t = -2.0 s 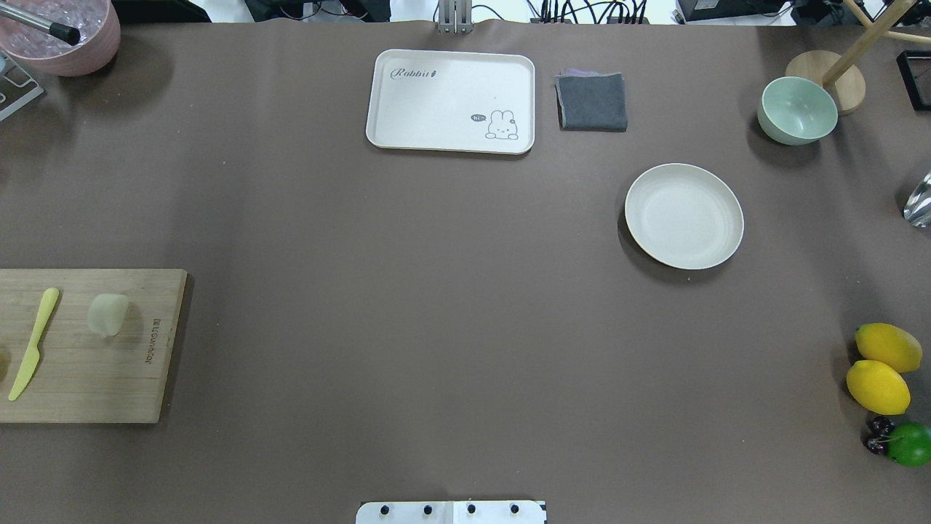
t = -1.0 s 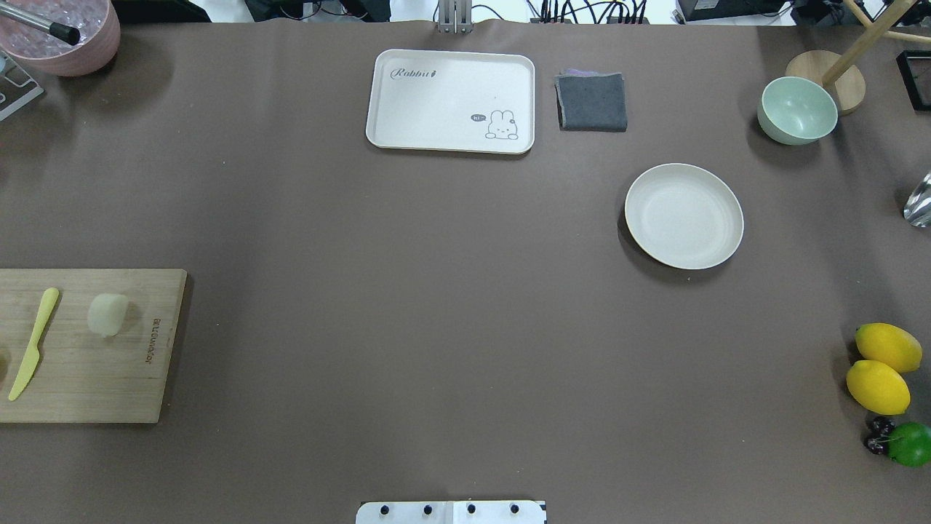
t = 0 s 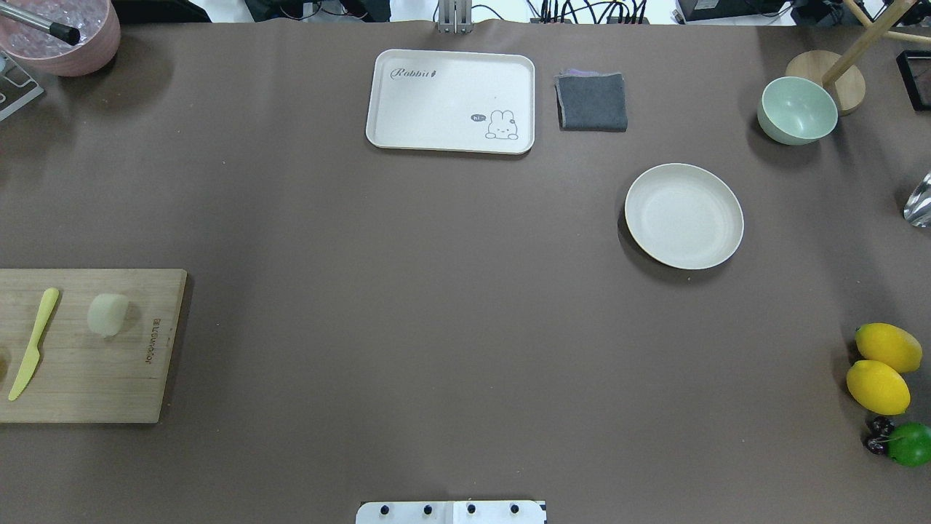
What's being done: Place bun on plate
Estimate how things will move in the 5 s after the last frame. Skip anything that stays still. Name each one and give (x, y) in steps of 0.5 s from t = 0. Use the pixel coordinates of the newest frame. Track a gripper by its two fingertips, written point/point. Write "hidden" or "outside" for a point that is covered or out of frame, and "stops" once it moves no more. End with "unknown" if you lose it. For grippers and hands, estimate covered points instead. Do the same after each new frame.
round white plate: (684, 217) (684, 217) (684, 217) (684, 217) (684, 217) (684, 217) (684, 217) (683, 218) (681, 219) (680, 221) (621, 206)
robot's right gripper: outside outside outside (920, 202)/outside (809, 200)/(853, 191) (753, 203)/(791, 197) (744, 204)/(773, 200) (734, 206)/(763, 202) (727, 215)/(751, 212) (736, 216)/(738, 216) (685, 193)/(688, 193)

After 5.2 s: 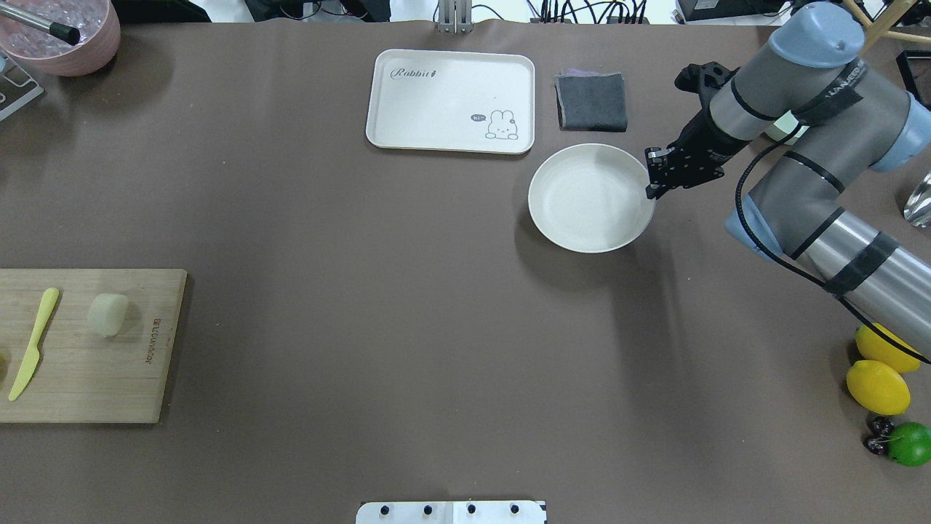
round white plate: (591, 198) (509, 238) (475, 260) (448, 279) (445, 283) (445, 285) (445, 285) (445, 285) (445, 285) (441, 284) (435, 282)
pale steamed bun: (108, 314) (108, 314) (108, 314) (108, 314) (109, 315) (110, 316) (155, 298) (303, 282) hidden hidden hidden
robot's left gripper: outside outside/(54, 190) (56, 264)/(110, 255) (82, 298)/(134, 291) (90, 313)/(138, 309) (104, 317)/(132, 315) (140, 301)/(153, 300) (308, 274)/(322, 272) (417, 290)/(431, 287) (445, 276)/(459, 273) (431, 270)/(474, 264)
robot's right gripper: (648, 195)/(650, 196) (569, 235)/(571, 235) (519, 272)/(521, 272) (506, 282)/(508, 282) (496, 278)/(515, 281) (483, 255)/(533, 265) (489, 231)/(539, 243) (541, 177)/(590, 190) (605, 141)/(652, 153) (620, 145)/(667, 157) (624, 151)/(672, 164)

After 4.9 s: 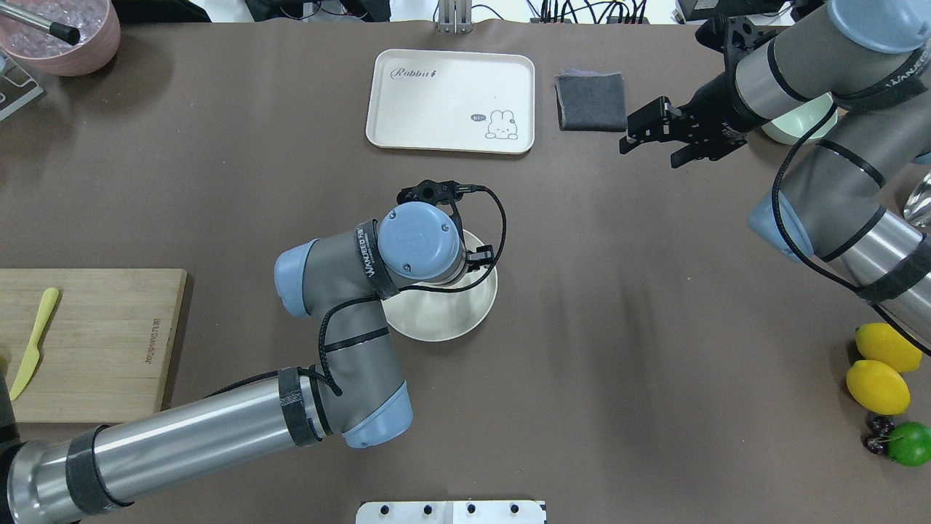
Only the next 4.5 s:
robot's left gripper: (432, 271)/(470, 266) (380, 232)/(439, 225) (159, 173)/(222, 176) outside outside outside outside outside outside outside
robot's right gripper: (622, 149)/(670, 162) (635, 159)/(682, 171) (677, 157)/(724, 169) (790, 155)/(836, 160) outside outside outside outside outside outside

